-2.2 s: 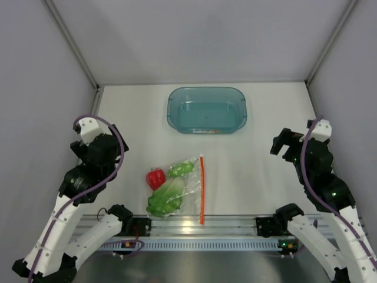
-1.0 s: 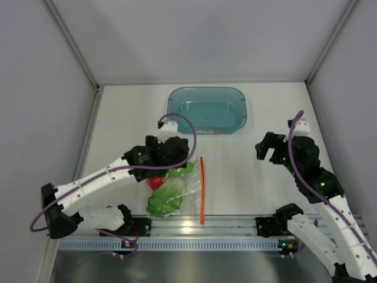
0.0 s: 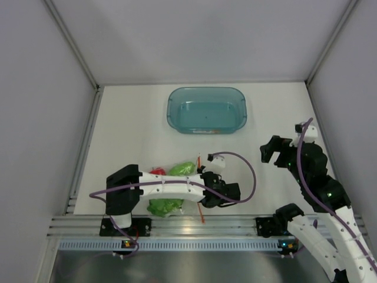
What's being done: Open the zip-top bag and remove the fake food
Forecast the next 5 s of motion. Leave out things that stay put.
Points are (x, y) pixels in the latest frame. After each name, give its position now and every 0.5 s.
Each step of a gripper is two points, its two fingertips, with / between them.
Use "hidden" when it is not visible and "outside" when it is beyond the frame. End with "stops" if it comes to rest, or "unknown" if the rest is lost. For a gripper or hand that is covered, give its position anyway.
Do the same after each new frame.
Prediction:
clear zip-top bag with orange zipper: (176, 187) (179, 177) (191, 178) (199, 190) (200, 199) (199, 199) (199, 199) (204, 196) (214, 189) (223, 182) (223, 182)
fake lettuce head: (167, 198) (175, 187) (191, 189) (198, 200) (198, 208) (197, 207) (197, 209) (203, 204) (212, 195) (219, 185) (219, 185)
fake red bell pepper: (157, 178) hidden hidden hidden hidden hidden hidden hidden (242, 192) (250, 186) (250, 187)
small fake green gourd: (182, 169) (186, 162) (207, 168) (221, 184) (224, 195) (223, 197) (223, 197) (227, 195) (234, 189) (238, 184) (238, 185)
robot's left gripper: (195, 180)/(196, 180) (189, 165)/(189, 165) (197, 166)/(197, 166) (202, 185)/(202, 185) (201, 191)/(201, 191) (200, 192)/(200, 192) (200, 192)/(200, 192) (202, 191)/(202, 191) (209, 166)/(212, 181) (226, 146)/(227, 158) (230, 159)/(230, 165)
robot's right gripper: (261, 147)/(283, 148) (256, 151)/(277, 150) (233, 171)/(241, 157) (236, 182)/(237, 163) (234, 184)/(231, 167) (221, 185)/(220, 181) (221, 183)/(220, 179) (222, 181)/(222, 181) (222, 171)/(222, 171) stops

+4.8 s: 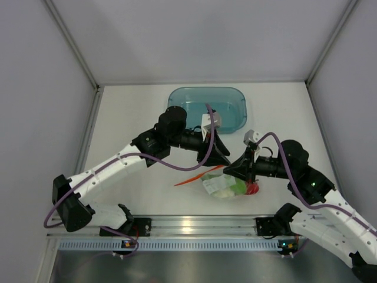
clear zip-top bag with orange zipper: (223, 182) (224, 182) (230, 180) (238, 170) (239, 170) (242, 175) (237, 181) (238, 176) (237, 173) stops
fake lettuce head: (219, 185) (220, 185) (226, 183) (234, 175) (236, 175) (240, 177) (235, 186) (237, 180) (236, 178) (233, 180) (233, 178)
fake red bell pepper: (250, 187) (251, 188) (257, 190) (262, 186) (263, 188) (271, 189) (263, 195) (265, 189) (265, 185) (261, 189) (262, 187)
small fake green gourd: (238, 185) (239, 184) (246, 184) (254, 176) (257, 178) (259, 182) (256, 187) (256, 182) (255, 179) stops
robot's left gripper: (230, 155)/(230, 163) (229, 163)/(229, 165) (225, 162)/(225, 163) (206, 152)/(206, 153) (198, 151)/(199, 153) (207, 141)/(209, 153) (222, 150)/(224, 162) (221, 145)/(224, 157) (222, 145)/(224, 157) (219, 146)/(221, 157) (222, 155)/(222, 160)
robot's right gripper: (223, 171)/(223, 171) (224, 170)/(224, 170) (232, 163)/(232, 163) (248, 151)/(248, 151) (254, 150)/(254, 150) (247, 161)/(247, 161) (246, 162)/(246, 162) (244, 159)/(244, 159) stops

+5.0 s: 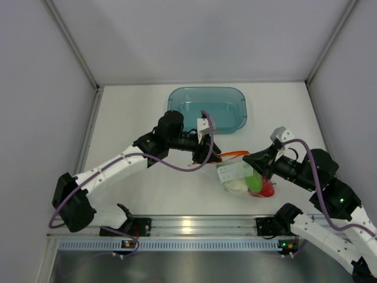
clear zip-top bag with orange zipper: (234, 175) (226, 162) (203, 158) (194, 157) (194, 160) (190, 158) (192, 159) (198, 158) stops
fake lettuce head: (233, 179) (223, 169) (199, 167) (190, 165) (190, 168) (185, 165) (186, 166) (192, 163) stops
fake red bell pepper: (263, 187) (251, 175) (212, 158) (196, 148) (195, 148) (185, 146) hidden hidden (188, 147) stops
small fake green gourd: (253, 180) (245, 168) (218, 153) (207, 146) (206, 147) (195, 144) (197, 147) hidden hidden hidden hidden
robot's left gripper: (221, 153)/(222, 160) (216, 146)/(216, 146) (198, 142)/(198, 142) (193, 145)/(193, 145) (195, 146)/(195, 146) (172, 138)/(172, 138) (181, 140)/(181, 140) (195, 140)/(195, 140) (201, 140)/(201, 140) (202, 141)/(202, 141) (204, 143)/(204, 143)
robot's right gripper: (243, 157)/(243, 157) (237, 144)/(237, 144) (225, 138)/(231, 136) (212, 150)/(219, 152) (206, 154)/(208, 155) (209, 154)/(209, 154) (216, 159)/(216, 159) (224, 154)/(228, 153) (213, 144)/(216, 143) (206, 142)/(210, 141) (202, 134)/(206, 134)

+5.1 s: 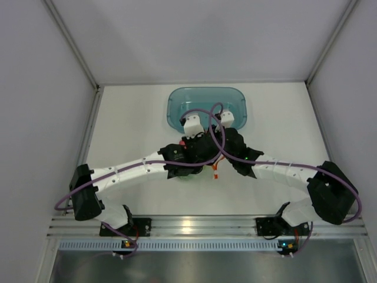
clear zip-top bag with orange zipper: (200, 158) (195, 157) (190, 156) (187, 155) (184, 156) (183, 158) (183, 159) (183, 159) (182, 158) (179, 158) (175, 160)
fake lettuce head: (192, 165) (188, 166) (184, 166) (181, 166) (178, 166) (176, 168) stops
fake red bell pepper: (187, 147) hidden hidden hidden (177, 150) (176, 152) (176, 152) (176, 152) (174, 151) (172, 149) (168, 149)
small fake green gourd: hidden hidden hidden (215, 133) (239, 106) (234, 114) (234, 115) (230, 113) hidden (230, 113) (230, 113)
robot's left gripper: (205, 143)/(205, 143) (198, 143)/(198, 143) (187, 140)/(187, 140) (178, 141)/(178, 141) (169, 143)/(169, 143) (170, 146)/(170, 146) (171, 147)/(171, 147) (171, 146)/(171, 146) (171, 144)/(171, 144) (173, 142)/(173, 142) (169, 144)/(169, 144)
robot's right gripper: (203, 135)/(206, 134) (201, 135)/(201, 135) (204, 139)/(204, 139) (217, 117)/(217, 117) (243, 88)/(243, 88) (234, 100)/(234, 100) (225, 100)/(233, 99) (221, 96)/(233, 95) (194, 141)/(202, 139) (180, 151)/(187, 151) (181, 155)/(190, 156)

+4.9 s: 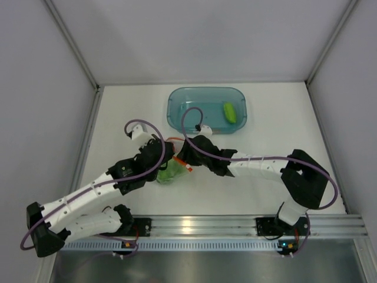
clear zip-top bag with orange zipper: (174, 160) (177, 160) (183, 158) (183, 162) (184, 162) (187, 163) (188, 162) (186, 161) (187, 159) (191, 158) (196, 162)
fake lettuce head: (172, 169) (176, 167) (185, 166) (184, 168) (184, 169) (186, 169) (186, 168) (189, 166) (191, 162) (196, 160) (199, 164)
fake red bell pepper: (168, 149) hidden (172, 151) (174, 150) (174, 150) (175, 150) (175, 148) (172, 145) (174, 141) (182, 149) hidden
robot's left gripper: (171, 143)/(171, 143) (172, 147)/(172, 147) (174, 152)/(174, 152) (172, 156)/(172, 156) (174, 153)/(174, 153) (176, 155)/(176, 155) (178, 157)/(178, 157) (180, 156)/(180, 156) (177, 155)/(177, 155) (176, 145)/(176, 145) (181, 144)/(181, 144)
robot's right gripper: (177, 156)/(185, 157) (188, 138)/(198, 136) (187, 137)/(196, 133) (183, 155)/(193, 153) (178, 159)/(193, 159) (178, 159)/(196, 165) (186, 159)/(201, 164) (188, 163)/(193, 165) (193, 155)/(193, 155) (198, 152)/(198, 152) (198, 157)/(198, 157)

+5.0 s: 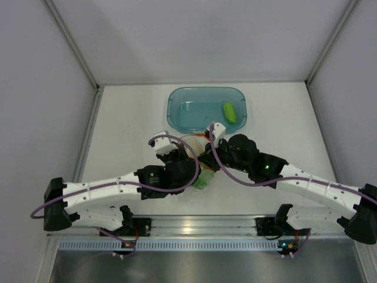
clear zip-top bag with orange zipper: (196, 162) (200, 164) (203, 167) (199, 162) (182, 154) (174, 159) (176, 160) (179, 159) (181, 158) stops
fake lettuce head: (199, 165) (204, 161) (205, 143) (211, 120) (227, 92) (212, 96) (207, 108) stops
fake red bell pepper: hidden hidden (207, 173) (196, 159) (178, 155) (162, 165) (166, 158) (170, 157) (171, 160) (175, 158) (176, 157)
robot's left gripper: (181, 144)/(181, 144) (179, 143)/(179, 143) (183, 146)/(183, 146) (179, 145)/(179, 145) (162, 140)/(162, 140) (160, 141)/(160, 141) (161, 142)/(161, 142) (165, 143)/(165, 143) (168, 143)/(168, 143) (170, 142)/(170, 142) (172, 142)/(172, 142)
robot's right gripper: (198, 157)/(198, 157) (209, 155)/(209, 155) (213, 138)/(213, 138) (221, 115)/(221, 115) (238, 82)/(238, 82) (216, 88)/(216, 88) (207, 99)/(207, 99) (201, 105)/(210, 102) (210, 92)/(218, 91) (194, 136)/(198, 134) (180, 143)/(185, 143)

